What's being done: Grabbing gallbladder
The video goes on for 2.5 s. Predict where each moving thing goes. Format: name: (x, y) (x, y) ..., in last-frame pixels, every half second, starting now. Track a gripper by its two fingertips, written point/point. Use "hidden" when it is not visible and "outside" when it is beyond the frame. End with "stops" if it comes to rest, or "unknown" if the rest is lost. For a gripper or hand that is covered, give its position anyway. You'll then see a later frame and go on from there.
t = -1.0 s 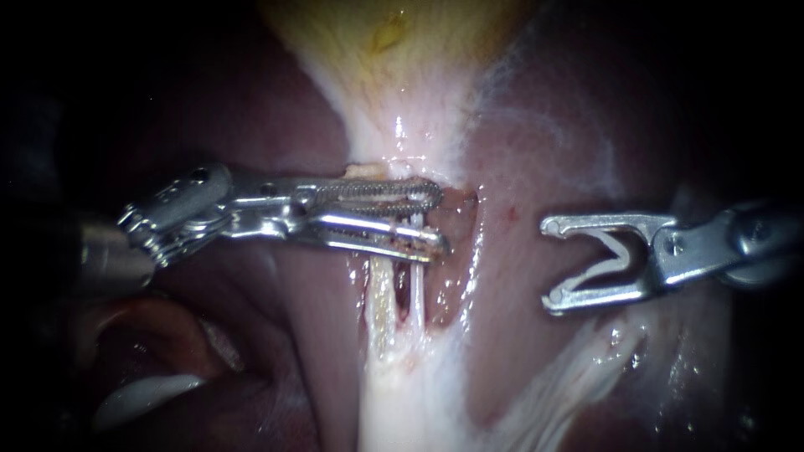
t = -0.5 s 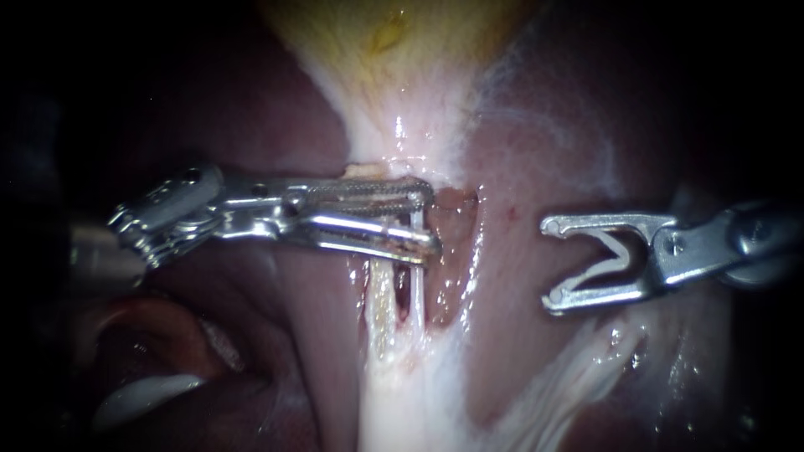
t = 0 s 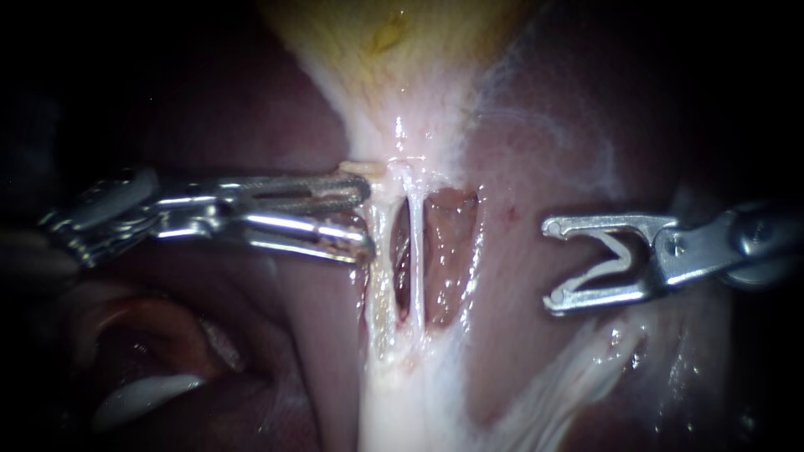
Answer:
left gripper: (369, 188)/(372, 250) (320, 154)/(327, 230) (343, 151)/(351, 217) (365, 148)/(375, 205) (371, 175)/(374, 187) (354, 180)/(357, 191)

